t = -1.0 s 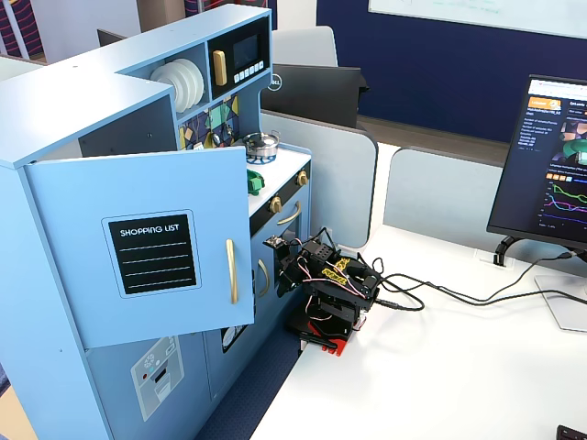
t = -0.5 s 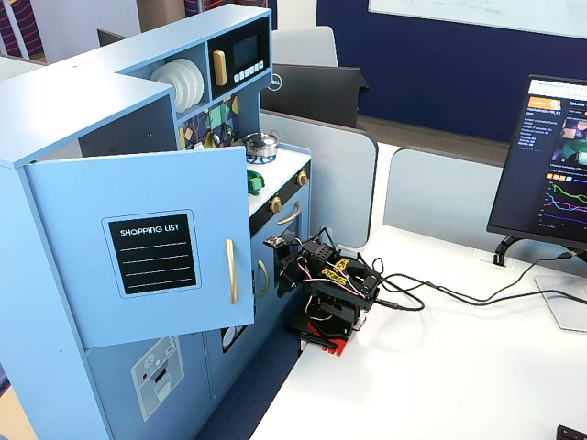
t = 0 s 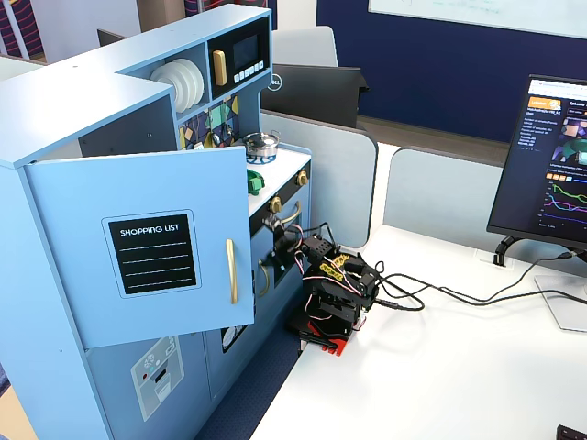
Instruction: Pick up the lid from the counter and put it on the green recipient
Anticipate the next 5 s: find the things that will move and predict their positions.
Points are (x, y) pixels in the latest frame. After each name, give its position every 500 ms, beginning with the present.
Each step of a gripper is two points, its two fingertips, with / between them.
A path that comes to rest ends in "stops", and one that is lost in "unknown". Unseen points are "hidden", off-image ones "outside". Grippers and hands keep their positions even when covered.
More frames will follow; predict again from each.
green lid: (242, 181) (242, 181) (242, 181) (242, 181) (242, 181) (242, 181) (239, 181) (233, 166) (209, 148) hidden hidden
black robot gripper: (260, 266)/(261, 264) (247, 213)/(249, 211) (243, 195)/(246, 191) (238, 191)/(243, 185) (233, 188)/(239, 181) (228, 186)/(236, 177) (225, 186)/(230, 180) (222, 170)/(225, 166) (212, 153)/(215, 150) (207, 158)/(210, 154) (203, 167)/(207, 163)

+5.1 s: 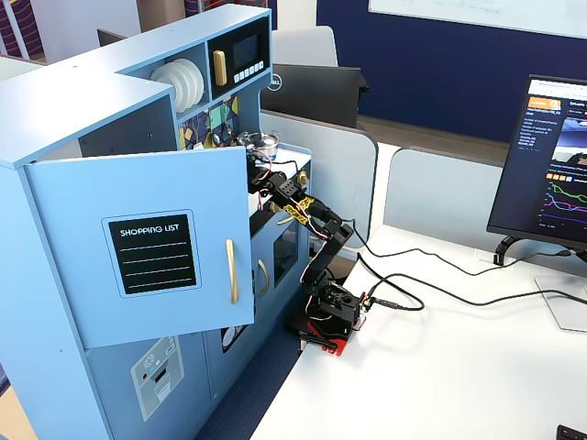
black robot gripper: (203, 169)/(206, 165) (204, 168)/(208, 164) (204, 171)/(207, 168) (203, 178)/(211, 168) (204, 180)/(214, 168) (211, 180)/(219, 170) (217, 181)/(225, 172) (231, 204)/(237, 197) (249, 242)/(253, 238) (264, 270)/(266, 267) (272, 282)/(274, 280)

